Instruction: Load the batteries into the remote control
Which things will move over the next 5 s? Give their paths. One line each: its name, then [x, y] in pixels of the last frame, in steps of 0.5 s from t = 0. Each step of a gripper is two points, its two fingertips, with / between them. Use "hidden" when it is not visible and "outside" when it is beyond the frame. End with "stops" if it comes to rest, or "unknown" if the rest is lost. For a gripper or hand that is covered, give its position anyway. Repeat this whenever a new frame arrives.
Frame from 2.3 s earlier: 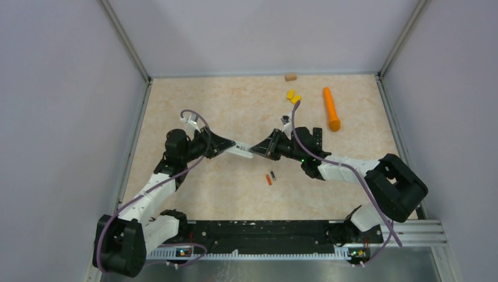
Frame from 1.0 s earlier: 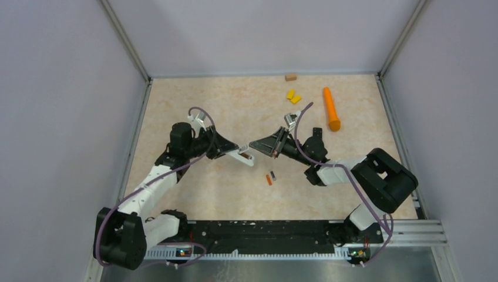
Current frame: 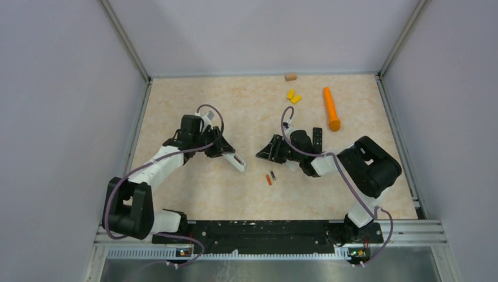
white remote control: [234, 160] [250, 170] [257, 164] [257, 157] [255, 156] [249, 161] [243, 164] [235, 160] [228, 156] [224, 156] [209, 157]
robot's left gripper: [231, 152]/[234, 151] [248, 161]/[250, 161] [253, 158]/[255, 165] [253, 148]/[255, 151] [254, 144]/[255, 145] [249, 146]/[250, 148] [244, 150]/[247, 152] [237, 146]/[240, 148] [225, 143]/[228, 144] [222, 143]/[226, 143] [196, 144]/[200, 143]
robot's right gripper: [257, 154]/[262, 156] [253, 167]/[257, 159] [253, 183]/[253, 180] [251, 176]/[251, 174] [249, 176]/[249, 175] [252, 170]/[258, 162] [272, 164]/[277, 163] [271, 172]/[277, 171] stops

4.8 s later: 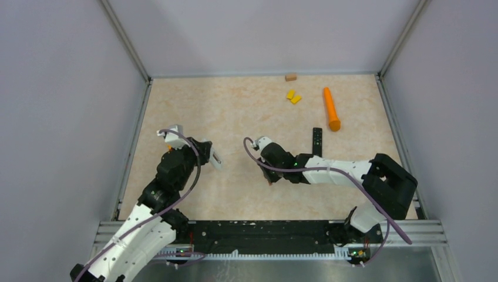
white remote control: [213, 156] [203, 158] [202, 159] [201, 159] [200, 158] [203, 159] [227, 161] [244, 161] [249, 161] stops
red-orange battery: [269, 180] [269, 180] hidden hidden hidden hidden [257, 156] [254, 157] [254, 161] stops
robot's left gripper: [206, 143]/[210, 142] [192, 146]/[196, 144] [191, 147]/[195, 145] [190, 147]/[194, 146] [189, 146]/[193, 144] [189, 146]/[193, 144] [220, 147]/[224, 146] [244, 143]/[246, 142] stops
robot's right gripper: [266, 175]/[269, 173] [273, 176]/[276, 172] [271, 182]/[275, 173] [264, 182]/[269, 171] [262, 180]/[265, 173] [264, 178]/[265, 177] [260, 160]/[261, 159] [250, 150]/[250, 149] [250, 152]/[250, 151] [250, 158]/[251, 157] [250, 163]/[256, 155]

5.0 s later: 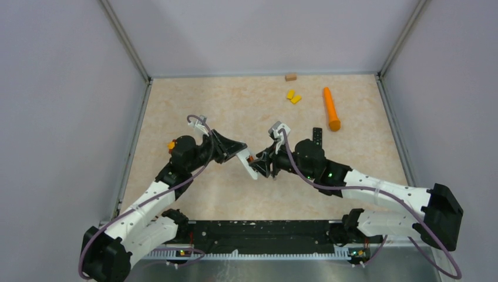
white remote control: [248, 163] [248, 162] [248, 157] [250, 154] [251, 156] [252, 156] [252, 156] [251, 156] [242, 157] [226, 157] [225, 158]
red-orange battery: [251, 161] [251, 162] [251, 158] [253, 154] [254, 156] [254, 157] [254, 157] [253, 157] [246, 158] [230, 158] [228, 159]
robot's left gripper: [244, 146]/[246, 144] [243, 145]/[245, 144] [242, 141]/[244, 139] [244, 137]/[245, 135] [247, 138]/[249, 137] [247, 138]/[249, 137] [247, 137]/[249, 136] [246, 137]/[248, 136] [238, 140]/[240, 138] [221, 141]/[224, 140] [219, 141]/[222, 141]
robot's right gripper: [250, 162]/[256, 155] [251, 153]/[264, 149] [258, 151]/[267, 162] [253, 146]/[259, 160] [250, 145]/[255, 158] [251, 147]/[254, 157] [252, 149]/[254, 156] [252, 150]/[256, 158] [258, 147]/[266, 151] [270, 168]/[279, 165] [270, 176]/[276, 173]

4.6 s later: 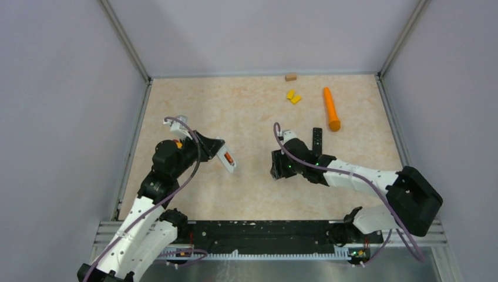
white remote control: [226, 157] [225, 158] [224, 159] [232, 157] [248, 152] [254, 154] [255, 154] [255, 153] [255, 150] [255, 144] [256, 139]
red-orange battery: [229, 158] [228, 159] [227, 160] [236, 158] [251, 153] [256, 156] [256, 155] [257, 154] [257, 151] [257, 145] [258, 139]
black battery: [273, 175] hidden hidden [269, 159] [262, 156] [260, 155] [260, 154] [259, 153] [258, 150] [256, 146] [256, 141]
robot's left gripper: [220, 141]/[223, 140] [219, 142]/[222, 141] [219, 143]/[222, 142] [227, 141]/[229, 140] [243, 136]/[244, 134] [251, 137]/[251, 135] [251, 136]/[251, 134] [251, 136]/[251, 134] [251, 133]/[251, 131] [248, 128]/[247, 125] [250, 124]/[249, 121]
robot's right gripper: [272, 171]/[281, 168] [271, 175]/[276, 172] [273, 174]/[274, 173] [270, 160]/[271, 160] [263, 155]/[263, 155] [259, 152]/[259, 152] [258, 155]/[258, 154] [255, 156]/[258, 153] [253, 149]/[257, 146] [259, 144]/[274, 139] [259, 142]/[265, 143]

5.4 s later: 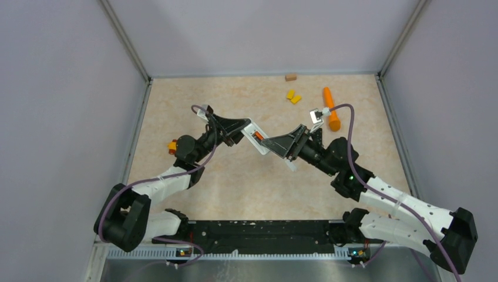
white remote control: [257, 138] [256, 138] [255, 137] [254, 143] [249, 151] [250, 164] [261, 170] [264, 174] [262, 177] stops
red-orange battery: [259, 137] [258, 137] [257, 137] [256, 144] [252, 153] [253, 166] [264, 171] [268, 175] [265, 177] stops
black battery: [258, 139] [257, 139] [256, 138] [254, 146] [250, 154] [251, 167] [263, 172] [266, 175] [264, 179] stops
robot's left gripper: [252, 122]/[250, 119] [252, 121]/[251, 118] [253, 119]/[251, 117] [253, 126]/[253, 124] [246, 130]/[247, 130] [245, 147]/[247, 146] [257, 156]/[259, 155] [259, 159]/[261, 156] [247, 169]/[256, 160] [232, 174]/[245, 160] [223, 169]/[239, 158]
robot's right gripper: [262, 140]/[265, 141] [261, 141]/[263, 142] [260, 141]/[263, 142] [257, 142]/[270, 143] [264, 145]/[277, 143] [275, 155]/[290, 153] [279, 163]/[290, 162] [284, 163]/[296, 164] [286, 163]/[297, 164] [294, 167]/[300, 168] [296, 167]/[299, 168]

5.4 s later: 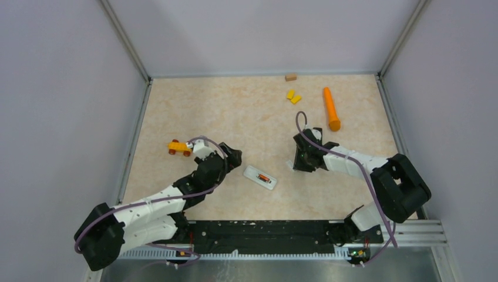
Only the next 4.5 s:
small white battery cover: [291, 165] [291, 165] [290, 167] [284, 165] [278, 162] [275, 161] [271, 152] [266, 140] [266, 135] [266, 134]
robot's left gripper: [222, 160]/[239, 151] [223, 155]/[238, 146] [224, 156]/[239, 147] [231, 155]/[246, 148] [254, 158]/[265, 155] [269, 159]/[271, 158] [269, 154]/[269, 154] [264, 138]/[264, 138] [266, 136]/[266, 136] [263, 127]/[269, 146]
robot's right gripper: [295, 167]/[300, 168] [295, 168]/[300, 167] [294, 169]/[296, 169] [295, 168]/[295, 168] [282, 158]/[282, 158] [277, 157]/[278, 157] [278, 146]/[288, 149] [270, 132]/[275, 141] [269, 130]/[271, 135] [269, 131]/[269, 132]

